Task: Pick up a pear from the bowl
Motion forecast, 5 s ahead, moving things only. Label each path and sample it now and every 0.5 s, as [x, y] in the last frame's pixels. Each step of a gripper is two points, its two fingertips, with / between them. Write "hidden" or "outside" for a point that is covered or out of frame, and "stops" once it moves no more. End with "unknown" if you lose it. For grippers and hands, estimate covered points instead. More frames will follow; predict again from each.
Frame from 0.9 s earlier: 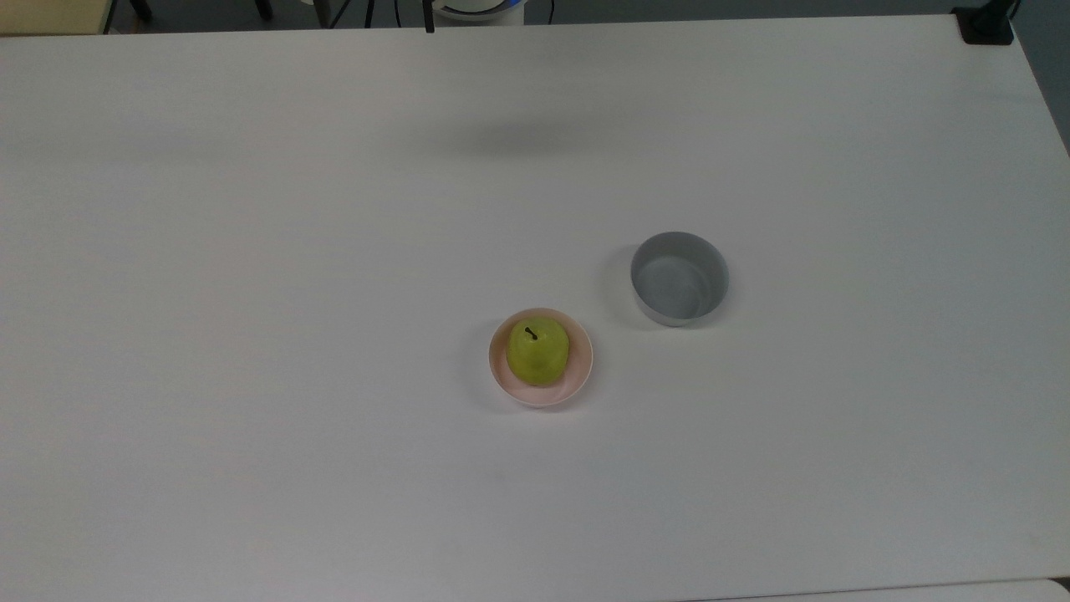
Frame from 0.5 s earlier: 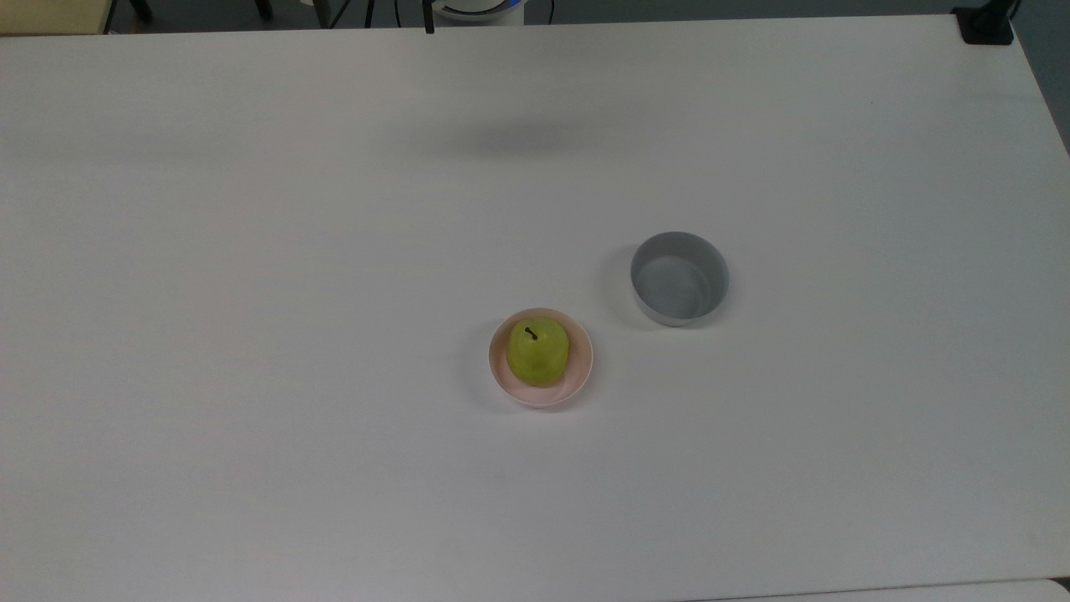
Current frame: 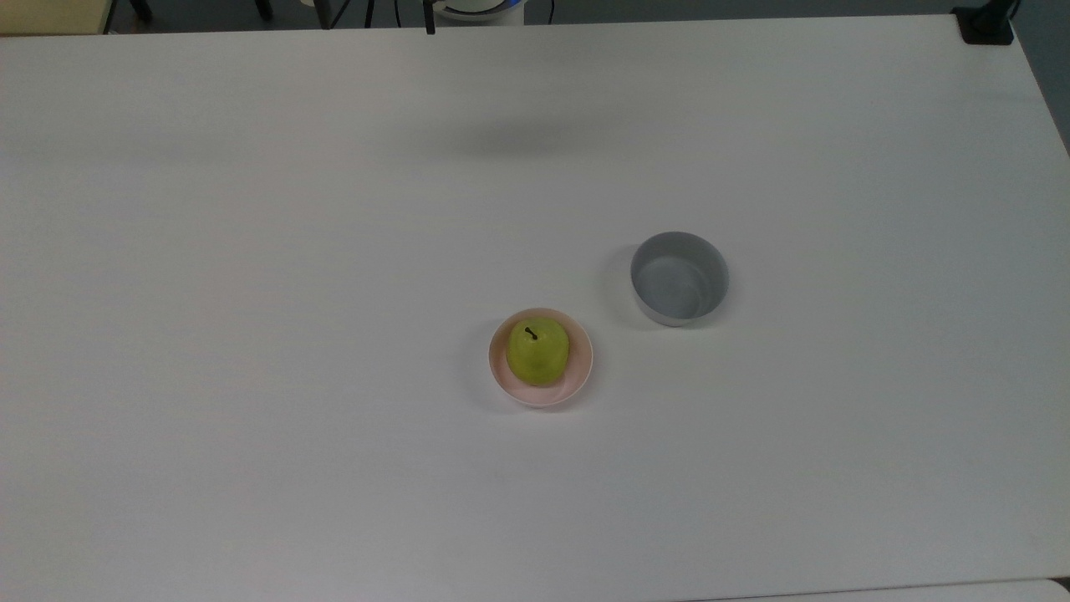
gripper: [330, 23]/[425, 28] [356, 57]/[451, 59] [413, 144]/[504, 139] [456, 227]/[541, 218] [485, 285]/[566, 275] [498, 322]/[574, 314] [504, 347]/[576, 339] [504, 353]/[572, 346] [510, 356]/[563, 350] [511, 356]/[563, 351] [529, 340]/[586, 336]

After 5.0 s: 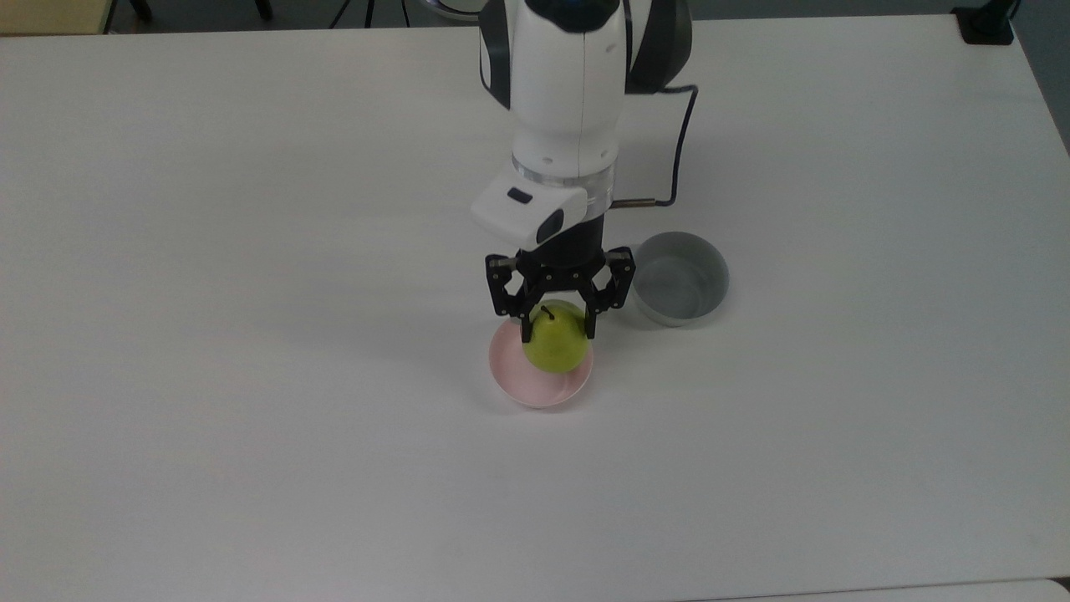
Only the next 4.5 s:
green pear: [555, 338] [494, 332] [363, 341] [340, 359] [350, 378] [355, 386] stops
gripper: [529, 336]/[587, 333] [465, 329]/[525, 331] [335, 336]/[396, 343] [310, 358]/[369, 364] [321, 375]/[377, 381] [324, 384]/[381, 389] [317, 382]/[386, 389] [323, 356]/[398, 363] [350, 227]/[438, 234] [375, 99]/[469, 105]

